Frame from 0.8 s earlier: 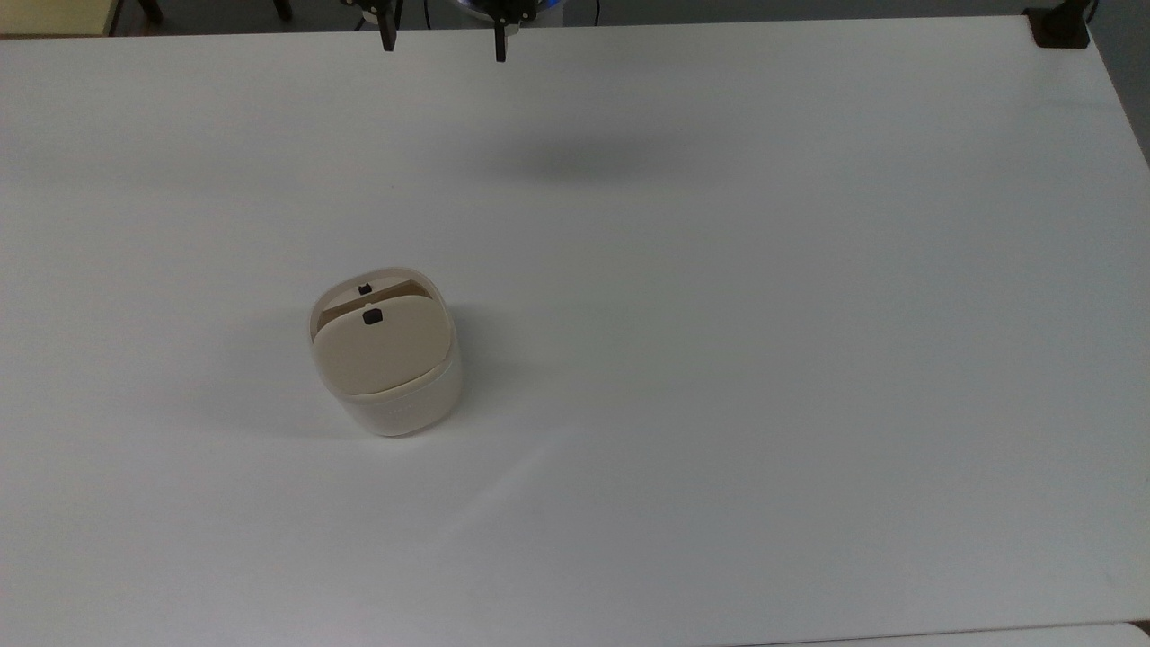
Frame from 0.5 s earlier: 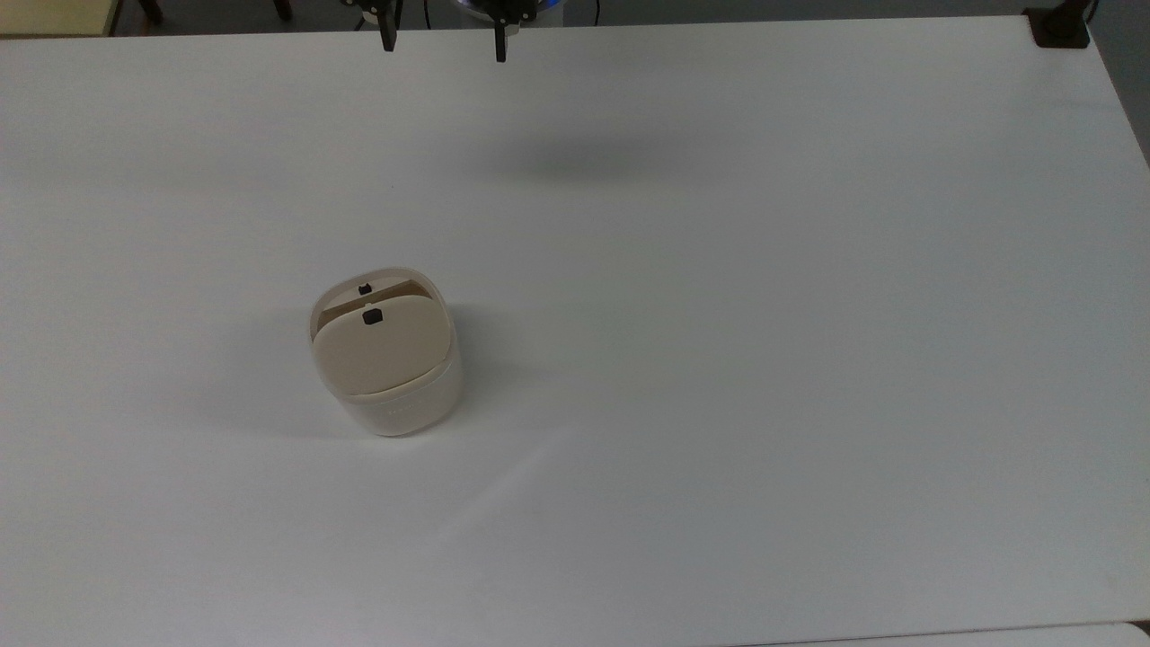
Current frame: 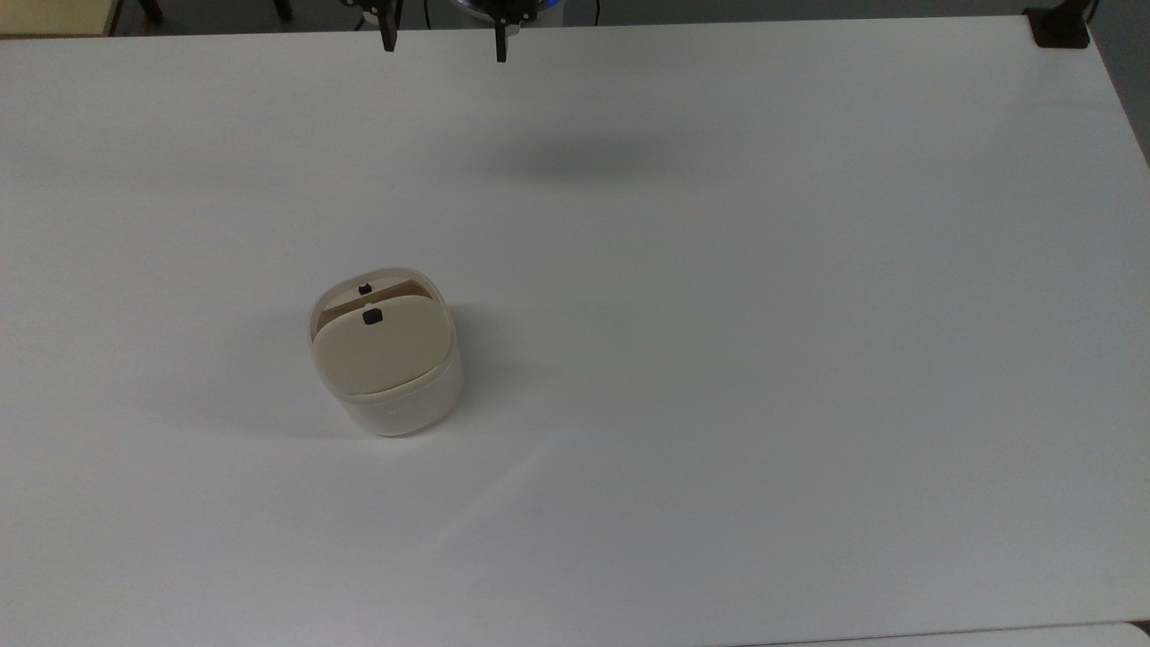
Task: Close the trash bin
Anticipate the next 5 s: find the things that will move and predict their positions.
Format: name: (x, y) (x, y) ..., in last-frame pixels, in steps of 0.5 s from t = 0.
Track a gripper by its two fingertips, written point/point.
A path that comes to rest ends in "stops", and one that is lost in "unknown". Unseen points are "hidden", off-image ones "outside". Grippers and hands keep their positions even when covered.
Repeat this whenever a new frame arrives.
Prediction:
gripper: (398, 51)/(498, 59) (398, 51)/(498, 59) (399, 67)/(499, 75) (395, 136)/(496, 145) (402, 218)/(441, 231) (366, 309)/(366, 310) (366, 331)/(367, 331) (362, 335)/(362, 335) (370, 327)/(371, 327) (375, 303)/(375, 304) (380, 302)/(381, 302)

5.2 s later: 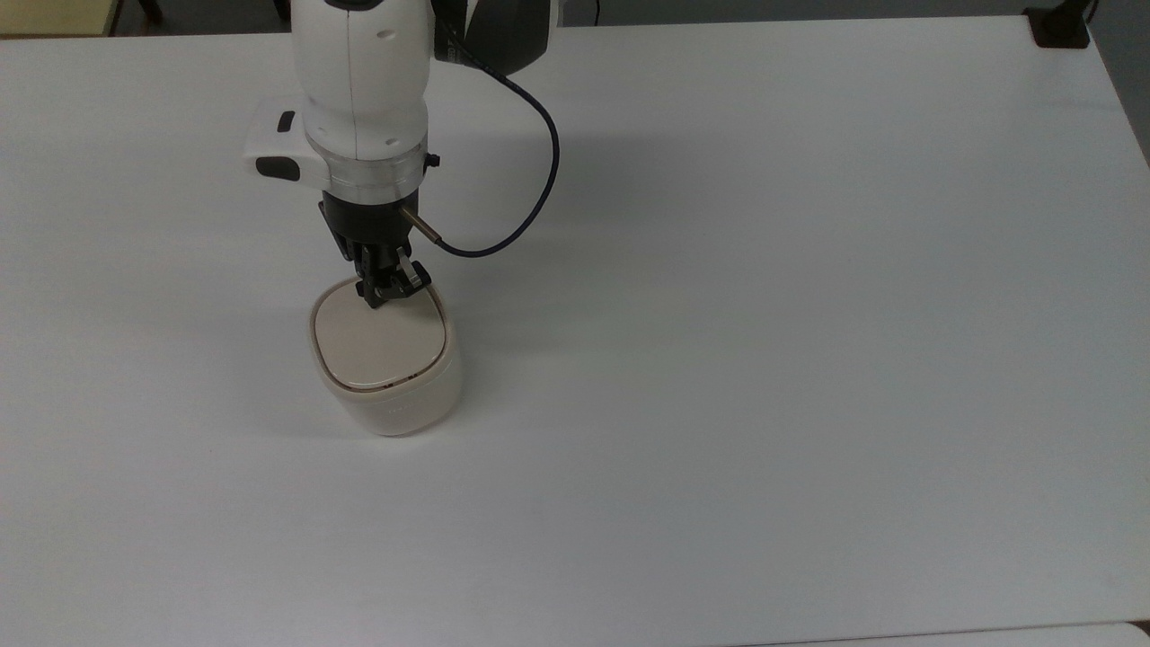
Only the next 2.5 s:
gripper: (381, 303)/(382, 304) (381, 303)/(381, 304) (369, 241)/(369, 241) (401, 45)/(424, 57) outside/(500, 5) (384, 11)/(485, 18)

